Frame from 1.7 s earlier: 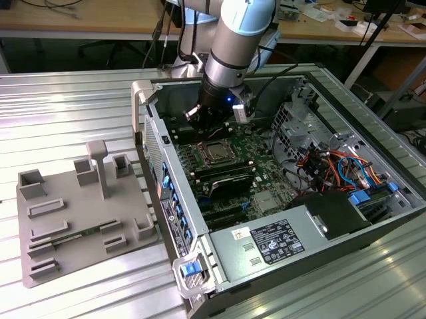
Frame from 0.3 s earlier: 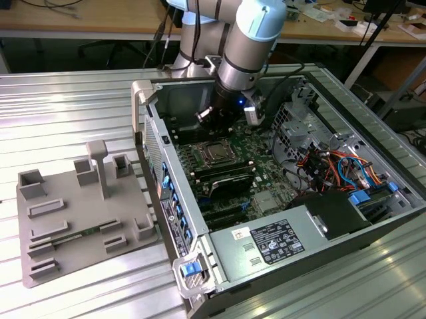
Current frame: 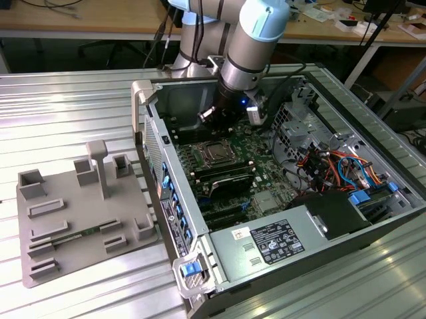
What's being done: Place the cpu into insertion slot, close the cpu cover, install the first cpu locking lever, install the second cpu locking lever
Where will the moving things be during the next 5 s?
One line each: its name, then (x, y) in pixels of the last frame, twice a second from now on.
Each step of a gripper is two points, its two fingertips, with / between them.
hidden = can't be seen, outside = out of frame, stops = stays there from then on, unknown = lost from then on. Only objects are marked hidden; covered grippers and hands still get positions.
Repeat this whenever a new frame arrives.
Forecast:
gripper: (214, 138)/(214, 138) (217, 138)/(216, 138) (219, 138)/(218, 138) (220, 138)/(220, 138) (219, 137)/(219, 137) (213, 137)/(213, 137) (206, 138)/(206, 138) (203, 138)/(203, 138) (205, 138)/(204, 138) (207, 137)/(207, 137) (210, 137)/(210, 138)

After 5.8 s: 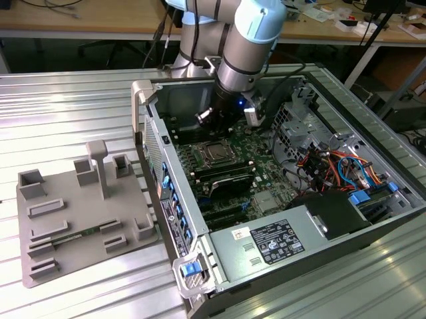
gripper: (213, 138)/(212, 138) (214, 138)/(214, 138) (215, 140)/(215, 140) (217, 140)/(217, 140) (218, 140)/(218, 141) (217, 139)/(217, 139) (216, 138)/(216, 138) (218, 134)/(217, 134) (220, 139)/(220, 139) (222, 142)/(222, 142) (225, 145)/(224, 145)

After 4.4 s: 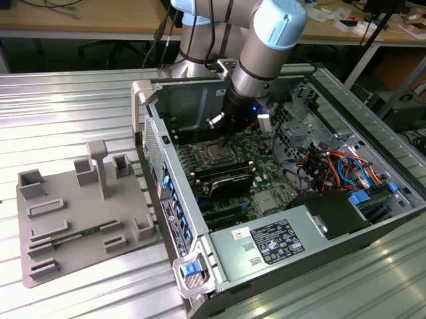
gripper: (222, 142)/(222, 142) (224, 144)/(224, 144) (225, 144)/(225, 144) (225, 144)/(225, 144) (225, 144)/(225, 144) (226, 145)/(225, 145) (227, 146)/(226, 146) (231, 147)/(231, 147) (235, 149)/(235, 150) (237, 150)/(237, 150) (241, 157)/(241, 157)

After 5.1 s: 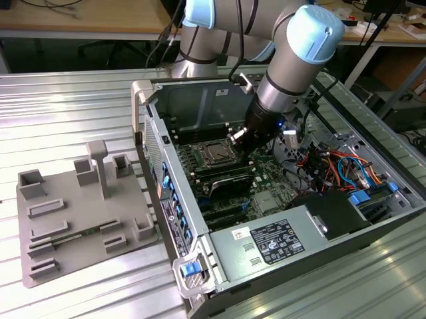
gripper: (241, 158)/(241, 158) (240, 160)/(240, 160) (238, 161)/(237, 161) (232, 162)/(231, 162) (226, 163)/(226, 164) (219, 165)/(219, 165) (213, 166)/(212, 166) (206, 167)/(206, 167) (203, 165)/(203, 165) stops

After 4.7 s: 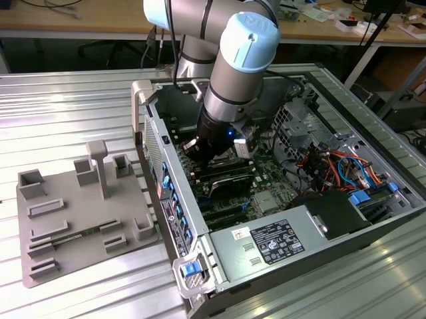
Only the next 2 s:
gripper: (202, 165)/(202, 165) (203, 166)/(203, 166) (205, 164)/(205, 164) (214, 162)/(214, 162) (220, 159)/(220, 159)

